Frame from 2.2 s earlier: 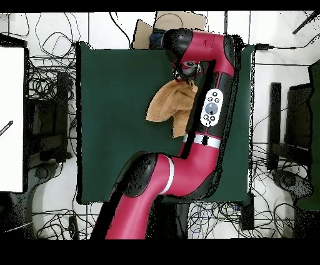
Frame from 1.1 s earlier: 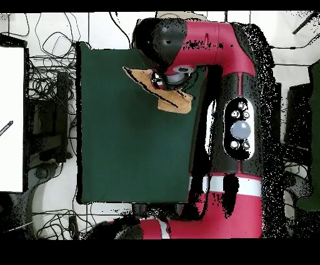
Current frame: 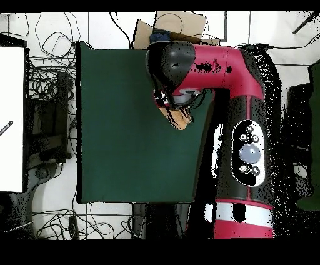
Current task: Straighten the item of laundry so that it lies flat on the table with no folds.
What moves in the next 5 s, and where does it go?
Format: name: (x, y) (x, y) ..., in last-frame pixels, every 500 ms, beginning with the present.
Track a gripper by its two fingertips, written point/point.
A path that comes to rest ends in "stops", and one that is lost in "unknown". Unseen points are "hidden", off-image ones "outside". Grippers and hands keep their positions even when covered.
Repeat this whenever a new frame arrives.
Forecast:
tan towel: (175, 104) (174, 106) (168, 106) (154, 109) (149, 108) (151, 108) (154, 108) (154, 109) (155, 109) (147, 116) (134, 124)
gripper: (179, 104)/(179, 104) (180, 108)/(180, 108) (170, 115)/(170, 115) (161, 116)/(161, 116) (161, 114)/(161, 114) (161, 117)/(161, 117) (164, 118)/(164, 118) (165, 118)/(165, 118) (165, 119)/(165, 119) (158, 122)/(158, 122) (141, 134)/(141, 134)

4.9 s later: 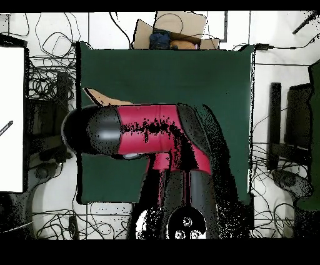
tan towel: (136, 123) (125, 130) (116, 134) (115, 136) (119, 139) (121, 142) (120, 147) (120, 157) (122, 157) (124, 156) (126, 155)
gripper: (144, 132)/(144, 132) (128, 140)/(128, 140) (115, 143)/(115, 143) (116, 146)/(116, 146) (118, 149)/(118, 149) (122, 151)/(122, 151) (119, 157)/(119, 157) (119, 168)/(119, 168) (122, 167)/(122, 167) (127, 163)/(127, 163) (128, 161)/(128, 161)

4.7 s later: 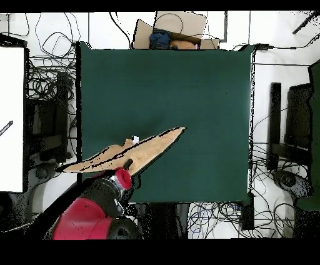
tan towel: (126, 156) (127, 154) (136, 154) (152, 148) (176, 156) (190, 163) (198, 169) (195, 190) (192, 204) (193, 207) (197, 208)
gripper: (127, 162)/(127, 162) (131, 162)/(131, 162) (140, 157)/(140, 157) (159, 146)/(159, 146) (180, 164)/(180, 164) (201, 172)/(201, 172) (214, 201)/(214, 201) (227, 219)/(227, 219) (227, 215)/(227, 215) (228, 205)/(228, 205) (213, 193)/(213, 193)

